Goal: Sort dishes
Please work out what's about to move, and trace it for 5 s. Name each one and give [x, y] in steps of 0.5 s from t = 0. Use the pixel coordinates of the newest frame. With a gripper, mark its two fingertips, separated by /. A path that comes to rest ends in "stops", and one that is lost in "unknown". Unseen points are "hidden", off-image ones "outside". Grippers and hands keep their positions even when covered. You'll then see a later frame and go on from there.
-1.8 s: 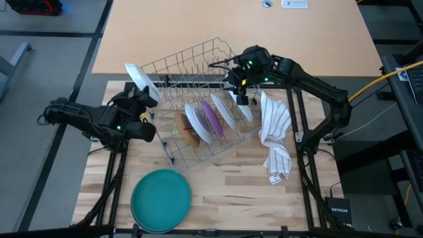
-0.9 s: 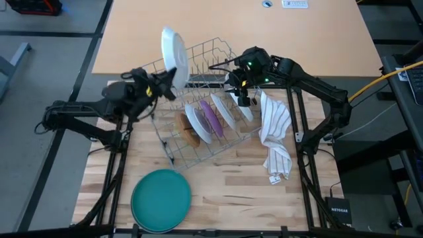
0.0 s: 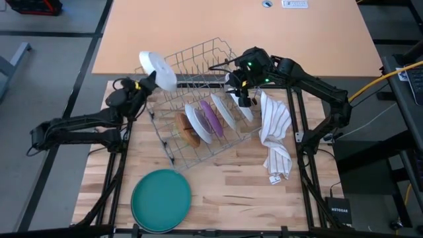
white plate: [158, 71] [153, 73] [157, 84] stops
robot's left gripper: [156, 71]/[156, 71] [150, 74]/[150, 74] [155, 83]/[155, 83] [155, 85]/[156, 84] [155, 85]/[157, 84] [146, 86]/[149, 85] [158, 103]/[157, 106] [167, 138]/[164, 143] [174, 181]/[171, 186] [173, 223]/[171, 227] [171, 232]/[171, 235]
robot's right gripper: [226, 92]/[226, 85] [226, 94]/[225, 86] [226, 94]/[225, 86] [226, 94]/[225, 86] [226, 94]/[225, 86] [227, 94]/[226, 87] [227, 97]/[227, 90] [230, 119]/[227, 113] [230, 150]/[227, 142] [227, 189]/[223, 181] [228, 224]/[223, 216]

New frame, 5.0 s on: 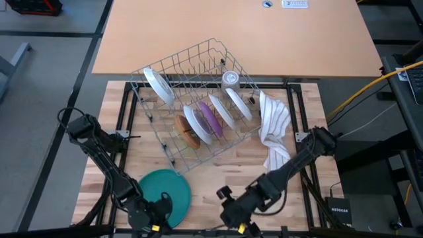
robot's left gripper: [171, 232]/[171, 235] [170, 227]/[169, 234] [166, 227]/[165, 232] [164, 226]/[161, 236] [162, 221]/[158, 232] [155, 226]/[151, 237] [157, 224]/[154, 234] [158, 224]/[158, 225] stops
robot's right gripper: [228, 224]/[223, 216] [228, 230]/[223, 222] [227, 231]/[222, 223] [225, 229]/[221, 221] [221, 224]/[218, 216] [220, 223]/[217, 214] [219, 222]/[216, 213] [218, 223]/[215, 214] [218, 223]/[215, 214] [199, 216]/[197, 208] [193, 208]/[190, 202]

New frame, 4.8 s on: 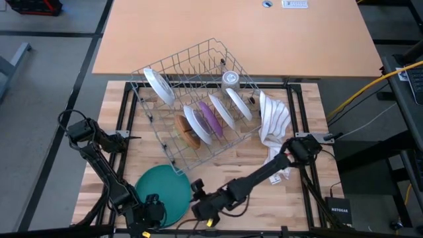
robot's right gripper: [194, 209]/[191, 202] [191, 204]/[187, 198] [190, 201]/[187, 197] [190, 200]/[189, 198] [188, 201]/[188, 201] [188, 202]/[188, 201] [181, 204]/[181, 204] [180, 204]/[180, 204] [182, 204]/[182, 203] [187, 202]/[186, 201] [192, 202]/[186, 195]

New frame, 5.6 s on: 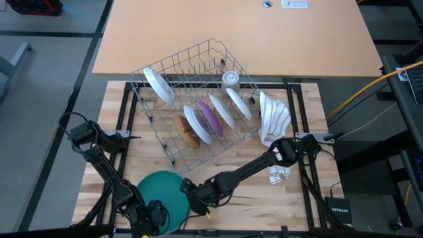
teal plate: [165, 202] [166, 202] [167, 202] [168, 201] [169, 200] [169, 197] [170, 195] [172, 196] [171, 198] stops
robot's left gripper: [158, 234]/[158, 234] [157, 235]/[157, 235] [157, 233]/outside [156, 233]/outside [154, 225]/[150, 231] [159, 216]/[155, 222] [158, 214]/[156, 216] [160, 222]/[160, 222] [160, 226]/[160, 226] [164, 232]/[164, 232] [164, 230]/[164, 230]
robot's right gripper: [195, 198]/[188, 194] [193, 199]/[190, 198] [194, 206]/[192, 206] [195, 206]/[193, 205] [195, 206]/[193, 205] [197, 207]/[195, 206] [197, 208]/[195, 207] [198, 207]/[194, 204] stops

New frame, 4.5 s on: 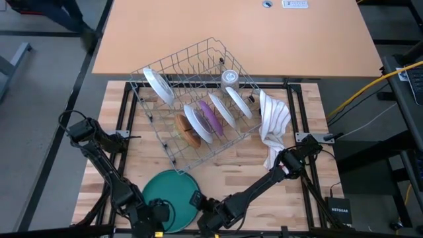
robot's left gripper: [164, 232]/[164, 232] [164, 230]/[164, 230] [163, 226]/[163, 226] stops
robot's right gripper: [198, 203]/[195, 201] [199, 205]/[196, 203] [204, 210]/[201, 208] [198, 215]/[195, 213] [187, 223]/[184, 219] [186, 219]/[184, 215] [186, 218]/[184, 214] [187, 217]/[185, 213] [186, 217]/[186, 216] [182, 219]/[182, 218] [178, 221]/[177, 220]

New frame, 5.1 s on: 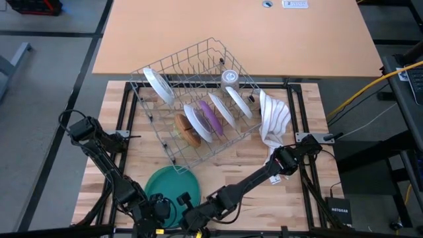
teal plate: [171, 198] [171, 198] [171, 199] [173, 210] [185, 208] [202, 205] [218, 201] [229, 162] [224, 90] [210, 70] [195, 64]
robot's left gripper: [164, 223]/[163, 230] [164, 226]/[164, 227] [162, 232]/[162, 232] outside [180, 235]/[180, 235] [192, 229]/[192, 229] [209, 222]/[209, 222] [226, 181]/[226, 181] [221, 107]/[221, 107] [206, 52]/[206, 52] [196, 44]/[196, 44]
robot's right gripper: [177, 220]/[177, 220] [178, 222]/[177, 220] [179, 224]/[177, 219] [185, 216]/[183, 211] [207, 197]/[205, 193] [225, 169]/[223, 164] [237, 149]/[237, 143] [263, 117]/[264, 111] [276, 100]/[278, 95] [281, 93]/[283, 88] [286, 86]/[289, 81]

